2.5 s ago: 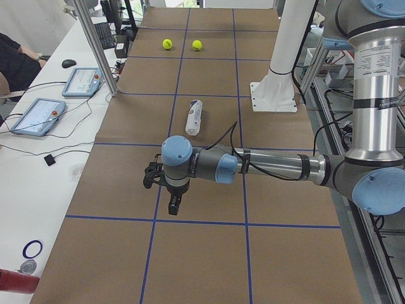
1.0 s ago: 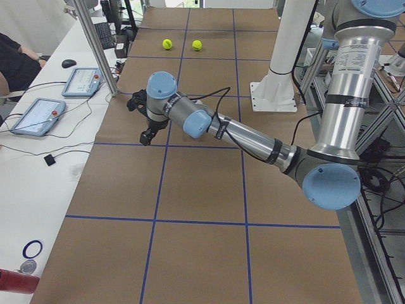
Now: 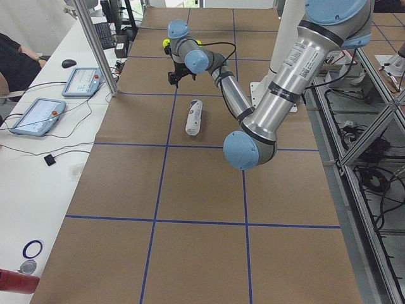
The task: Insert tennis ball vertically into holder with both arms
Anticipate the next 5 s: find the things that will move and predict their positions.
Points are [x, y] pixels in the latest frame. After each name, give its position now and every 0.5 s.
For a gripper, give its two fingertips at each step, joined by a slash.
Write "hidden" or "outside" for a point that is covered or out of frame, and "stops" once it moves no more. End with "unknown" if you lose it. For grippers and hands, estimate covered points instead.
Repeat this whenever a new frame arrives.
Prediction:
white tennis ball can: [194, 117] [194, 117] [194, 117] [194, 117] [194, 117] [194, 117] [194, 117] [194, 117] [194, 117] [194, 117] [193, 106]
robot's left gripper: [177, 88]/[193, 81] [186, 87]/[202, 84] [189, 87]/[204, 87] [187, 93]/[202, 94] [189, 96]/[204, 97] [188, 97]/[202, 98] [187, 98]/[202, 100] [188, 101]/[202, 102] [189, 104]/[203, 105] [190, 105]/[203, 105] [189, 99]/[201, 100]

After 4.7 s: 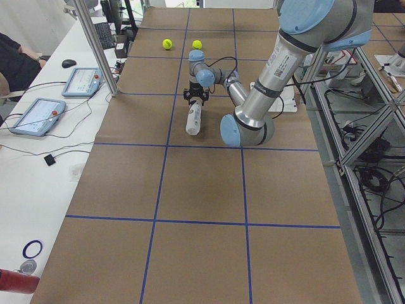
white tennis ball can: [194, 117] [192, 99] [189, 80] [186, 68] [183, 74] [181, 80] [180, 84] [183, 85] [186, 86] stops
robot's left gripper: [190, 105]/[203, 106] [188, 91]/[200, 93] [182, 65]/[193, 64] [174, 46]/[184, 41] [170, 59]/[181, 53] [170, 72]/[180, 66] [173, 74]/[184, 68] [176, 75]/[187, 69] stops

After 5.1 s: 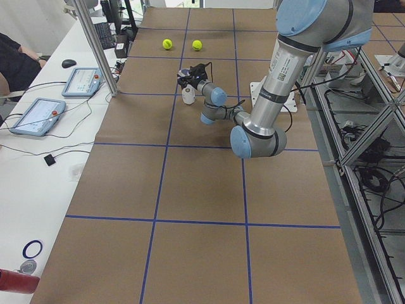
robot's left gripper: [178, 75]/[190, 68] [178, 74]/[191, 67] [178, 70]/[191, 63] [179, 68]/[193, 62] [180, 87]/[193, 81] [180, 99]/[193, 93] [180, 103]/[193, 97] stops
robot's right gripper: [195, 8]/[195, 4] [195, 8]/[195, 4] [195, 7]/[195, 3] [195, 7]/[195, 3] [194, 7]/[193, 3] [193, 14]/[192, 9] [197, 29]/[197, 24] [199, 40]/[198, 35] [199, 47]/[198, 41] [198, 51]/[197, 45] [197, 52]/[196, 47]

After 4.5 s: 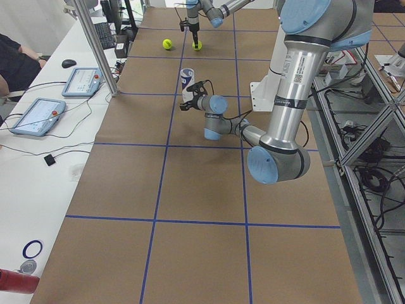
yellow tennis ball: [197, 45] [192, 42] [187, 39] [182, 36] [182, 35] stops
robot's left gripper: [182, 105]/[194, 98] [182, 104]/[194, 98] [181, 103]/[194, 97] [187, 102]/[199, 96] [191, 99]/[203, 93] [187, 96]/[199, 90] [186, 96]/[198, 90] [186, 95]/[197, 89] [184, 94]/[196, 88] stops
robot's right gripper: [198, 51]/[197, 45] [197, 52]/[196, 48] [189, 46]/[188, 42] [182, 41]/[181, 37] [180, 39]/[180, 36] stops

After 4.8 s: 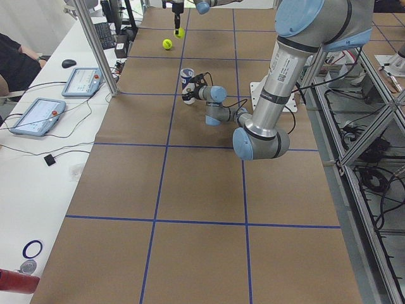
yellow tennis ball: [179, 33] [179, 33] [178, 33] [178, 34] [179, 39] [180, 45] [181, 52] [183, 57] [185, 61] [185, 63] [186, 64]
robot's right gripper: [178, 38]/[178, 35] [178, 38]/[178, 35] [178, 37]/[178, 35] [176, 38]/[177, 37] [174, 40]/[175, 39] [172, 45]/[174, 44] [177, 55]/[179, 54] [181, 62]/[183, 61] [181, 65]/[183, 63] [181, 67]/[183, 65] [182, 68]/[184, 66]

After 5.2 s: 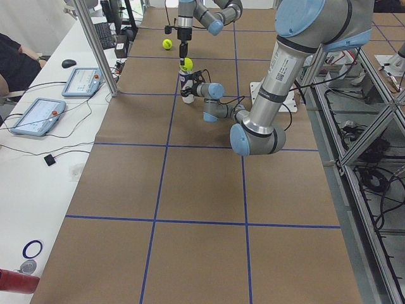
yellow tennis ball: [186, 65] [187, 89] [188, 98] stops
robot's right gripper: [183, 68]/[184, 66] [182, 67]/[184, 64] [182, 66]/[184, 64] [182, 66]/[184, 64] [182, 66]/[184, 64] [177, 63]/[180, 60] [169, 54]/[172, 51] [158, 45]/[161, 39] [157, 40]/[158, 33] [161, 39]/[161, 32] [165, 42]/[165, 34]

